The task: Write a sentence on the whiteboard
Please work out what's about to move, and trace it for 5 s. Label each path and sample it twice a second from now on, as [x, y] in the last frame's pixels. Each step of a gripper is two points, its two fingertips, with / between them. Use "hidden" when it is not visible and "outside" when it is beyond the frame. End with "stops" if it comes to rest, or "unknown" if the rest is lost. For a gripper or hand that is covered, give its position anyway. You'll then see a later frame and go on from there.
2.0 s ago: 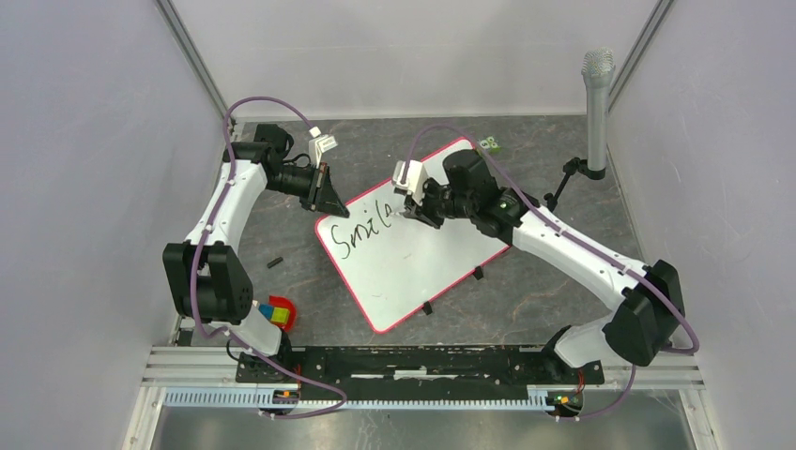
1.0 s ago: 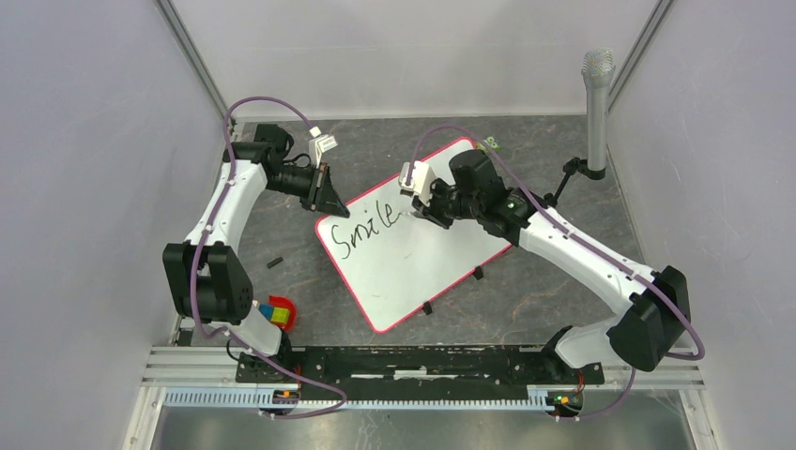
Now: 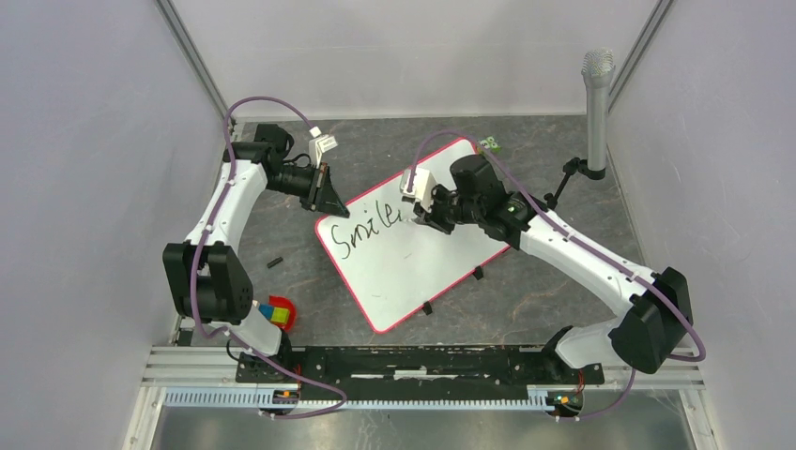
whiteboard marker: [414, 220] [423, 203] [424, 189] [420, 194] [426, 202] [429, 206] [430, 193] [434, 187] [437, 183] [433, 180] [439, 194]
robot's right gripper: [417, 218]/[417, 216] [425, 201]/[426, 199] [427, 188]/[428, 186] [424, 193]/[424, 191] [431, 198]/[432, 196] [430, 209]/[430, 207] [436, 188]/[437, 186] [436, 186]/[437, 184] [440, 178]/[441, 176] [435, 174]/[436, 172] [442, 194]/[442, 192]

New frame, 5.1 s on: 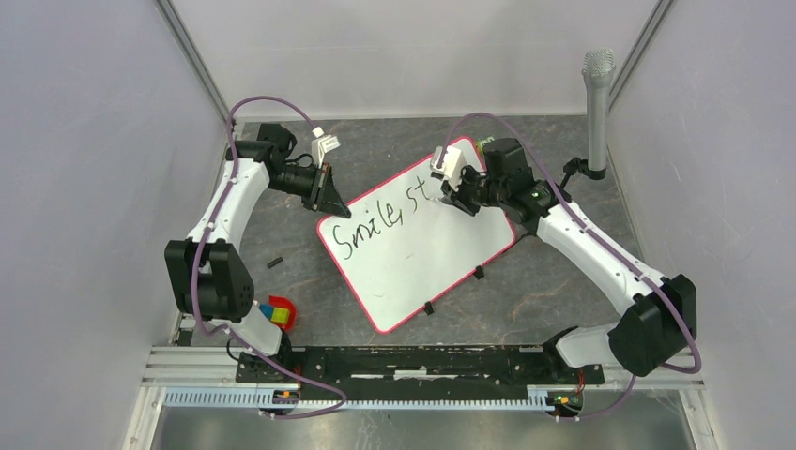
whiteboard marker: [442, 200] [445, 186] [444, 180] [444, 182] [446, 186] [448, 183] [451, 186] [453, 182] [455, 183] [456, 178] [460, 187]
robot's right gripper: [444, 197]/[445, 195] [449, 183]/[450, 181] [448, 178]/[449, 176] [445, 182]/[446, 180] [450, 183]/[451, 181] [450, 179]/[451, 176] [454, 181]/[455, 179] [455, 176]/[456, 174] [458, 175]/[459, 173] stops

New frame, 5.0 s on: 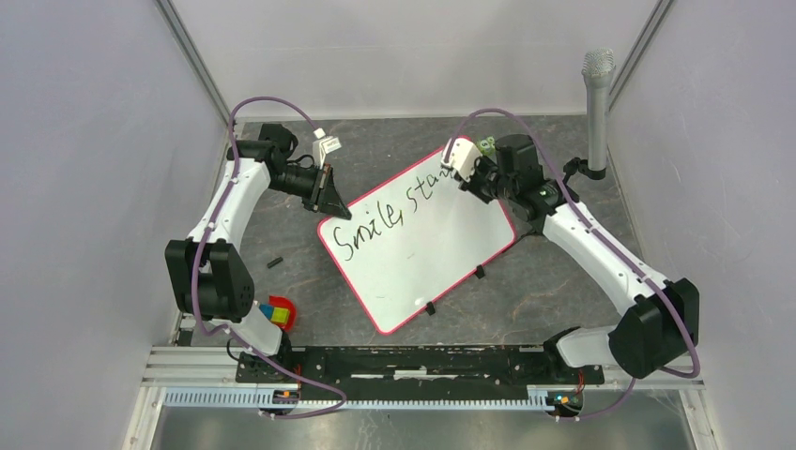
whiteboard marker: [460, 188] [451, 210] [430, 235] [402, 274] [395, 274] [394, 281] [396, 290] [396, 286] [400, 285] stops
robot's right gripper: [465, 180]/[466, 178] [456, 197]/[457, 194] [434, 238]/[434, 236] [408, 272]/[408, 269] [397, 273]/[397, 271] [396, 276]/[396, 273] [404, 294]/[403, 291] [400, 284]/[400, 282] [407, 288]/[407, 286] [405, 288]/[404, 286] [408, 280]/[408, 278]

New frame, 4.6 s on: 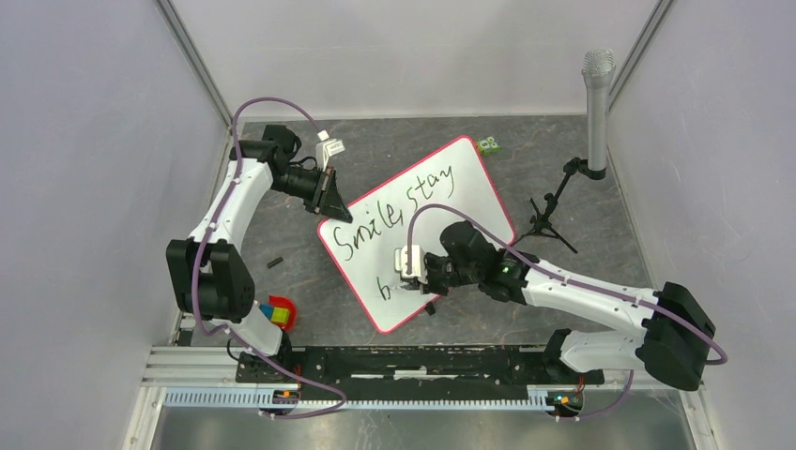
whiteboard marker: [402, 286] [405, 288] [406, 288] [408, 281] [413, 277] [414, 284] [408, 269] [407, 271] [418, 265] [419, 268] [419, 273]
robot's right gripper: [406, 285]/[405, 283] [409, 281]/[409, 278] [415, 288]/[414, 286] [414, 278]/[414, 275] [418, 274]/[418, 271] [420, 284]/[420, 281] [414, 269]/[414, 266] [413, 271]/[413, 269] [422, 265]/[422, 262] stops

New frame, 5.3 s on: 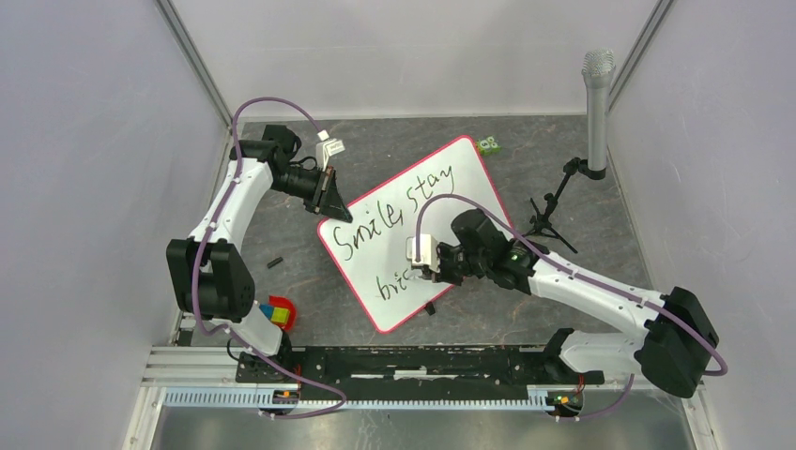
whiteboard marker: [419, 276] [420, 269] [422, 286] [420, 259] [423, 263] [427, 271] [427, 263] [430, 261] [432, 259] [434, 254] [435, 250]
robot's right gripper: [424, 273]/[424, 271] [425, 265]/[425, 263] [427, 287]/[427, 285] [423, 258]/[423, 256] [427, 259]/[427, 257] [432, 273]/[432, 270] [431, 259]/[431, 257] [437, 271]/[437, 269] [433, 257]/[434, 255] [439, 251]/[439, 248] [437, 245]/[437, 243]

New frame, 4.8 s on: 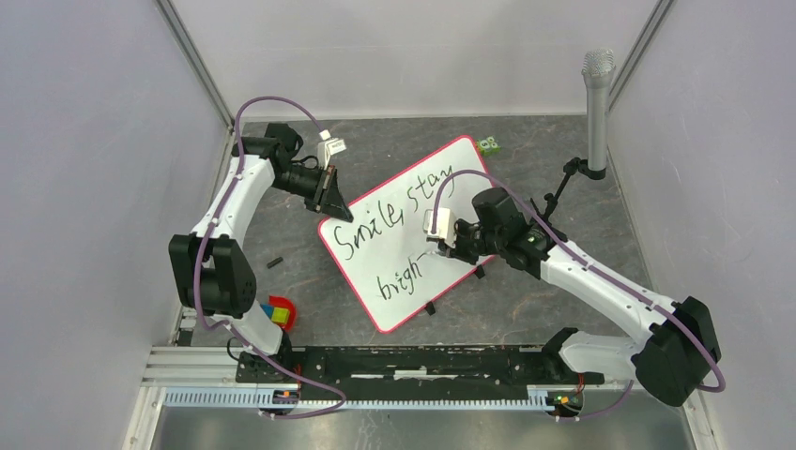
whiteboard marker: [438, 252] [432, 247] [440, 264] [444, 255] [446, 256] [442, 252] [431, 242] [423, 245] [422, 247] [421, 245] [419, 240]
robot's left gripper: [353, 218]/[353, 218] [353, 218]/[353, 219] [353, 218]/[353, 219] [353, 218]/[353, 219] [353, 218]/[353, 219] [348, 213]/[355, 217] [260, 170]/[281, 180] [256, 250]/[273, 259] [259, 253]/[272, 266] [267, 259]/[267, 259] [278, 245]/[281, 248]
robot's right gripper: [440, 250]/[441, 248] [434, 245]/[434, 243] [442, 262]/[442, 260] [446, 254]/[446, 252] [450, 254]/[451, 252] [450, 252]/[451, 250] [438, 239]/[438, 237] [428, 240]/[428, 238] [427, 244]/[427, 241] [427, 243]/[427, 240] [427, 236]/[427, 234]

